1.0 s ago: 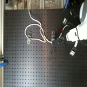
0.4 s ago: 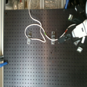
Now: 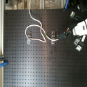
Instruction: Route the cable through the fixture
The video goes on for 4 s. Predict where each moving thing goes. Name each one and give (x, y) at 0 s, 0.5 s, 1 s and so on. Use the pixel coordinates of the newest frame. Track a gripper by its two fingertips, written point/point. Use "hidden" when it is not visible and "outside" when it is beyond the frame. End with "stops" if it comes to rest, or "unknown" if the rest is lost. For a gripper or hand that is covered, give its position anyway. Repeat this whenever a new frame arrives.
robot gripper: (68, 34)/(68, 32) (68, 31)/(67, 30) (67, 30)/(67, 28) (65, 28)/(66, 26) (64, 28)/(64, 26) (62, 28)/(63, 26) (62, 28)/(63, 27) (62, 30)/(62, 28) (62, 32)/(62, 30)

